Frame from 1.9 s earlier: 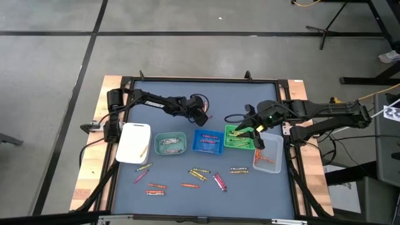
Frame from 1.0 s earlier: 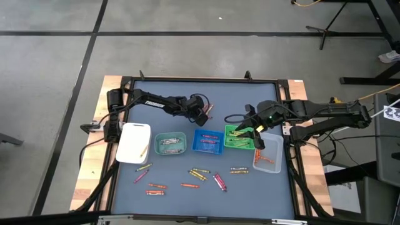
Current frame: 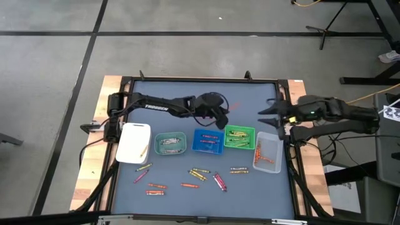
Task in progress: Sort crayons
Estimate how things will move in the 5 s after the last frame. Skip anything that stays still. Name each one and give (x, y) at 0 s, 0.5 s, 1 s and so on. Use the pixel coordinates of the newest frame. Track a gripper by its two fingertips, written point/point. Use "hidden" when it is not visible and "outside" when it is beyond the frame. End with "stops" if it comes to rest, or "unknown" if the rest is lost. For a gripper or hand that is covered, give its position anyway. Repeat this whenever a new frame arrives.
orange crayon: (233, 108) (238, 116) (243, 124) (246, 129) (248, 130) (249, 131) (250, 131) (250, 131) (249, 132) (260, 148) (260, 150)
robot's left gripper: (229, 112)/(229, 112) (239, 126)/(239, 126) (239, 132)/(239, 132) (240, 135)/(240, 135) (245, 135)/(245, 135) (245, 135)/(245, 135) (244, 135)/(244, 136) (244, 135)/(244, 136) (243, 135)/(244, 138) (239, 138)/(239, 142) (237, 141)/(238, 145)
robot's right gripper: (257, 120)/(258, 114) (251, 125)/(251, 119) (251, 131)/(250, 126) (257, 122)/(256, 117) (258, 131)/(256, 125) (250, 137)/(247, 131) (247, 136)/(244, 130) (246, 134)/(245, 133) (245, 135)/(245, 135) (258, 152)/(258, 151) (263, 152)/(263, 151)

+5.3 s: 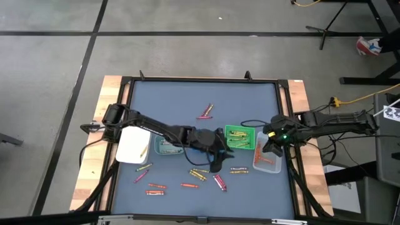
orange crayon: (190, 185) (190, 185) (190, 185) (190, 185) (190, 185) (195, 184) (211, 172) (233, 152) (242, 140) stops
robot's left gripper: (234, 154)/(234, 158) (205, 182)/(204, 186) (192, 186)/(192, 191) (186, 184)/(186, 188) (186, 184)/(186, 186) (189, 185)/(189, 186) (207, 177)/(207, 178) (229, 153)/(229, 154) (238, 140)/(239, 141) stops
robot's right gripper: (263, 152)/(263, 150) (263, 152)/(263, 150) (262, 150)/(262, 148) (262, 150)/(262, 148) (260, 150)/(261, 148) (259, 149)/(259, 147) (249, 143)/(248, 141) (246, 141)/(245, 138) (245, 141)/(244, 138) (239, 142)/(237, 138) (238, 142)/(236, 139)

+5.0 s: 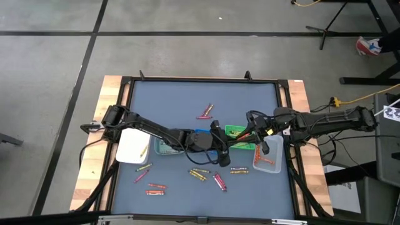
orange crayon: (242, 137) (248, 144) (253, 150) (260, 154) (267, 156) (274, 158) (276, 159) (276, 159) (276, 159) (276, 159) hidden
robot's left gripper: (239, 140)/(239, 140) (239, 140)/(239, 140) (237, 141)/(238, 146) (236, 142)/(237, 147) (236, 143)/(237, 148) (235, 146)/(236, 151) (235, 146)/(236, 151) (234, 147)/(234, 152) (219, 155)/(219, 160) stops
robot's right gripper: (238, 142)/(236, 139) (237, 140)/(236, 139) (242, 149)/(241, 147) (263, 159)/(263, 158) (263, 157)/(263, 155) (270, 157)/(270, 155) (272, 158)/(272, 155) (257, 154)/(256, 151) (249, 162)/(248, 158) (242, 177)/(241, 171) (237, 178)/(237, 173)

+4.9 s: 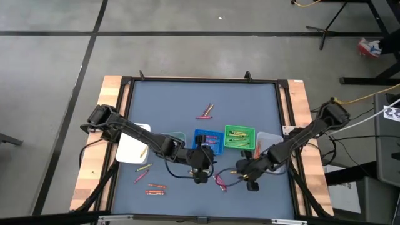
beige crayon: (239, 172) (239, 172) (239, 172) (239, 172) (235, 173) (228, 174) (222, 174) (216, 173) (210, 172) stops
robot's left gripper: (217, 157)/(217, 162) (217, 157)/(217, 162) (217, 157)/(217, 162) (217, 157)/(217, 162) (217, 158)/(217, 163) (210, 166)/(210, 171) (202, 173)/(201, 178) (206, 173)/(206, 178) (211, 170)/(211, 175) stops
robot's right gripper: (238, 178)/(238, 173) (237, 177)/(236, 172) (238, 173)/(238, 168) (239, 171)/(238, 170) (238, 172)/(238, 171) (231, 176)/(230, 175) (216, 173)/(216, 172) (212, 174)/(212, 172) (212, 173)/(212, 172) (212, 170)/(212, 168) (212, 170)/(212, 168)

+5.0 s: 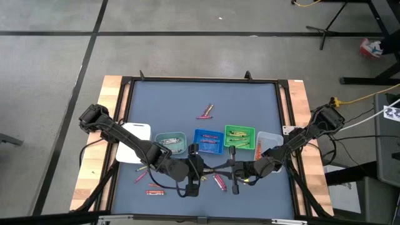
beige crayon: (209, 170) (209, 170) (209, 170) (171, 141) hidden hidden hidden (139, 133) stops
robot's left gripper: (212, 171)/(212, 174) (213, 169)/(213, 170) (208, 169)/(208, 170) (164, 155)/(164, 155) (143, 145)/(143, 145) (137, 141)/(139, 143) (141, 144)/(143, 147) stops
robot's right gripper: (212, 170)/(212, 168) (212, 170)/(212, 168) (212, 175)/(212, 168) (214, 174)/(214, 167) (216, 171)/(216, 164) (219, 170)/(219, 163) (232, 166)/(232, 159) (237, 167)/(237, 161) (238, 167)/(238, 165) (238, 167)/(238, 166) (230, 175)/(230, 174)

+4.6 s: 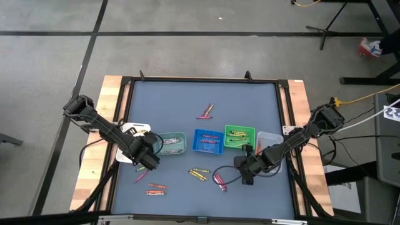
gray crayon: hidden hidden (209, 159) (194, 146) (176, 144) (171, 145) stops
robot's left gripper: (142, 144)/(144, 147) (143, 144)/(145, 147) (146, 145)/(148, 148) (148, 143)/(150, 146) (148, 148)/(150, 151) (150, 162)/(152, 166) (141, 188)/(144, 190) (136, 181)/(138, 183) (137, 178)/(140, 181) (137, 177)/(139, 179) (139, 180)/(141, 182)
robot's right gripper: (237, 167)/(237, 167) (228, 175)/(228, 174) (209, 161)/(209, 160) (199, 143)/(199, 142) (177, 145)/(177, 144) (172, 146)/(172, 143) (172, 144)/(173, 139) stops

